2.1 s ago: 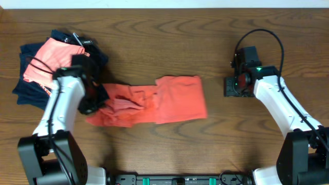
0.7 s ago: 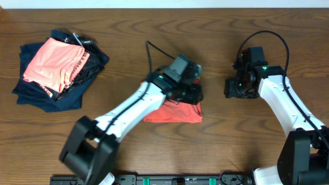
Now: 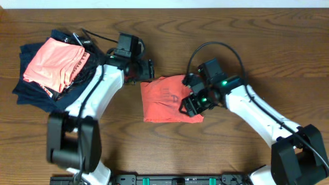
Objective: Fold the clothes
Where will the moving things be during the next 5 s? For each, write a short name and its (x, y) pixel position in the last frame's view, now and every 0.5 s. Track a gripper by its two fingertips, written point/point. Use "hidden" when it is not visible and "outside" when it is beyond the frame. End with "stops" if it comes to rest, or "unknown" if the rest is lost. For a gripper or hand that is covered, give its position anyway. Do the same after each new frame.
red t-shirt: (171, 100) (172, 104) (174, 103) (169, 99) (154, 85) (138, 72) (111, 70) (85, 68) (59, 66) stops
robot's left gripper: (139, 75)/(154, 73) (138, 107)/(151, 104) (138, 100)/(153, 97) (150, 83)/(169, 82) (174, 95)/(177, 95) (135, 62)/(136, 61) (40, 49)/(43, 48) (22, 73)/(37, 54) (85, 55)/(106, 46) (110, 102)/(135, 100) (97, 112)/(125, 113)
robot's right gripper: (180, 111)/(191, 104) (189, 115)/(202, 109) (205, 101)/(223, 96) (208, 98)/(229, 93) (209, 101)/(230, 96) (209, 102)/(231, 97) (209, 102)/(231, 97) (210, 103)/(231, 98) (206, 86)/(229, 83) (235, 105)/(258, 112) (247, 104)/(276, 106)

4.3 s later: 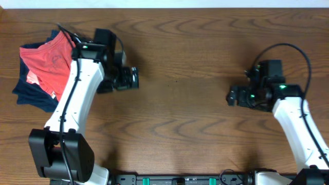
robot's left gripper: (113, 91)/(137, 88) (103, 104)/(130, 102) (89, 126)/(119, 129) (88, 127)/(118, 131) (88, 127)/(118, 131) (88, 127)/(118, 131) (88, 127)/(118, 131) (88, 127)/(118, 131) (82, 132)/(112, 131) (87, 112)/(115, 111) (91, 105)/(118, 105)
robot's right gripper: (228, 98)/(251, 103) (242, 98)/(268, 103) (247, 119)/(276, 121) (244, 129)/(272, 131) (239, 114)/(267, 110) (231, 106)/(259, 100) stops

